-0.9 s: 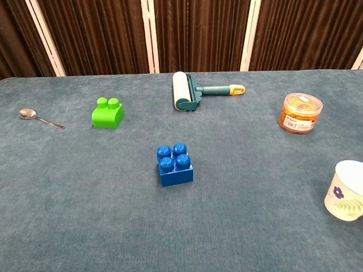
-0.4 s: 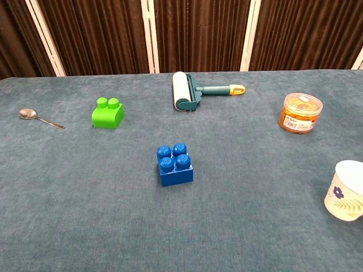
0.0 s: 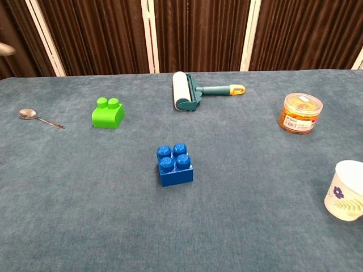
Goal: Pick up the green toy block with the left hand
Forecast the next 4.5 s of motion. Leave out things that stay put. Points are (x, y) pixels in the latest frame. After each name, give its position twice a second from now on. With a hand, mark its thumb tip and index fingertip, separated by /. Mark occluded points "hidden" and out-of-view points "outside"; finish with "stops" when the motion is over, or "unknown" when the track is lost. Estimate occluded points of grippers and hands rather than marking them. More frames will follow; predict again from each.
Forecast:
green toy block: (108, 114) (108, 114) (108, 114) (107, 116) (118, 111) (146, 113) (137, 144) (161, 144) (169, 150) (173, 153)
left robot hand: (0, 91)/(15, 52) (84, 106)/(115, 64) (99, 118)/(125, 83) (105, 128)/(121, 106) (120, 123)/(132, 101) (138, 131)/(164, 104) (119, 160)/(160, 145) (143, 159)/(183, 147) (153, 165)/(191, 154) (158, 169)/(194, 158)

